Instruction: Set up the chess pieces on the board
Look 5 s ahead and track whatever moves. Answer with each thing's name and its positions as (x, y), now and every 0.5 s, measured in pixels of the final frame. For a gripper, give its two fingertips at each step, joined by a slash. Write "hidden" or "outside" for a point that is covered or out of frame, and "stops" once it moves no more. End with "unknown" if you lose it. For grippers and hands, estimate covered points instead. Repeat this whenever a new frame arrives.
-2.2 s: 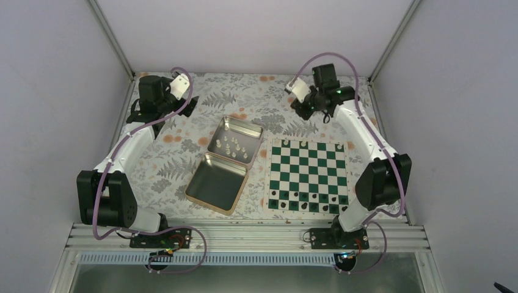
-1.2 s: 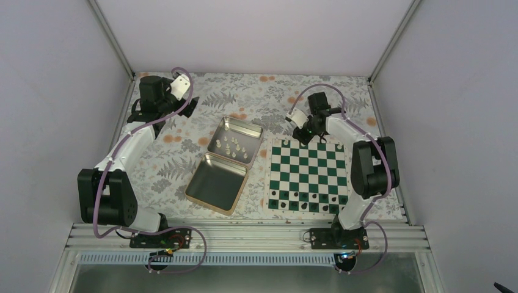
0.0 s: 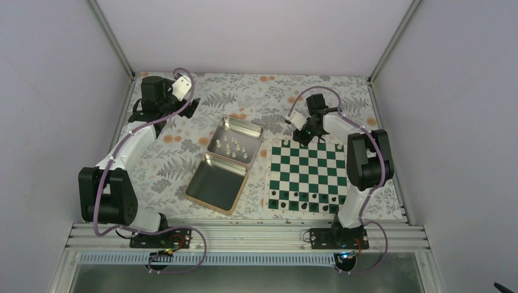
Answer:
robot's right gripper: (294, 139)/(296, 138) (295, 139)/(296, 138) (295, 141)/(296, 139) (294, 142)/(296, 140) (293, 138)/(297, 133) (258, 117)/(261, 110) (233, 143)/(235, 137) (238, 148)/(240, 142) stops

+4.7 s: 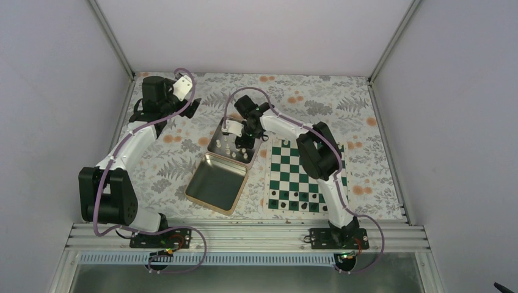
white chess piece: (238, 147) (238, 147) hidden hidden hidden hidden hidden (321, 145) stops
robot's right gripper: (238, 148)/(239, 144) (238, 146)/(238, 145) (252, 123)/(253, 121) (311, 135)/(312, 134) (316, 143)/(317, 142) (314, 147)/(315, 146) (320, 143)/(322, 142) (321, 144)/(323, 143) (322, 145)/(324, 144) (321, 144)/(326, 140) (284, 113)/(289, 106)

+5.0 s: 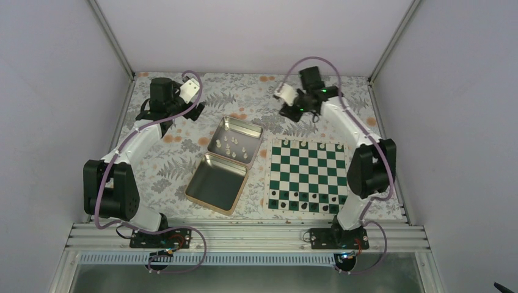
white chess piece: (228, 151) (228, 151) (228, 151) (228, 151) (228, 151) (228, 151) hidden hidden hidden hidden (330, 145)
robot's right gripper: (280, 114)/(285, 106) (241, 144)/(243, 137) (227, 150)/(228, 142) (225, 152)/(226, 146) (226, 152)/(227, 146) (227, 152)/(228, 148) (228, 149)/(228, 148) (274, 108)/(275, 107) (328, 130)/(329, 130) (333, 140)/(335, 139) (331, 144)/(332, 143)

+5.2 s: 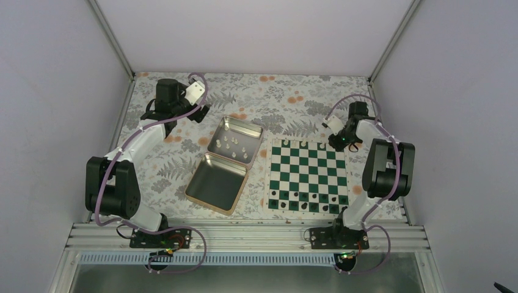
robot's right gripper: (330, 144)/(332, 143) (330, 144)/(332, 142) (330, 144)/(332, 143) (330, 144)/(331, 144) (331, 144)/(332, 143) (331, 145)/(334, 143) (328, 137)/(333, 133) (257, 117)/(260, 112) (219, 145)/(220, 138) (216, 140)/(217, 133) (218, 144)/(219, 138)

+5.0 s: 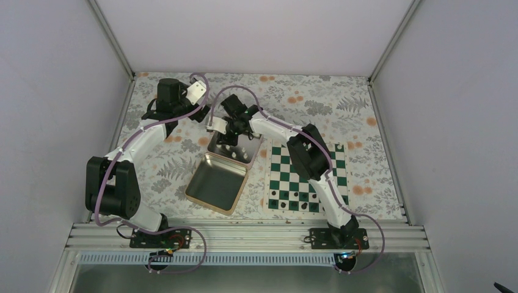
tall white chess piece: (219, 143) (219, 143) (219, 142) hidden hidden hidden hidden (312, 143) stops
robot's right gripper: (218, 144)/(219, 138) (218, 143)/(219, 140) (221, 137)/(221, 135) (275, 109)/(276, 107) (315, 133)/(317, 131) (314, 142)/(316, 140) (313, 141)/(314, 139) (312, 141)/(314, 139) (313, 142)/(314, 140) (313, 142)/(314, 140) (312, 141)/(318, 136)

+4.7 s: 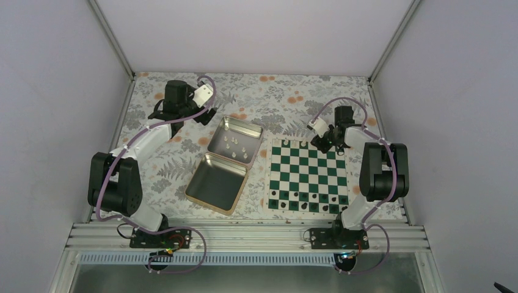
robot's left gripper: (199, 91)/(217, 109) (199, 91)/(216, 109) (195, 91)/(213, 108) (194, 98)/(211, 114) (196, 101)/(212, 116) (196, 102)/(212, 117) (196, 101)/(212, 117) (196, 101)/(213, 117) (197, 102)/(213, 117) stops
robot's right gripper: (312, 143)/(315, 140) (312, 125)/(318, 118) (240, 116)/(243, 108) (230, 132)/(232, 125) (239, 144)/(241, 138) (237, 142)/(239, 136) (236, 143)/(238, 138) (236, 142)/(236, 140) (246, 133)/(247, 131) (271, 146)/(272, 144) (276, 147)/(277, 145)

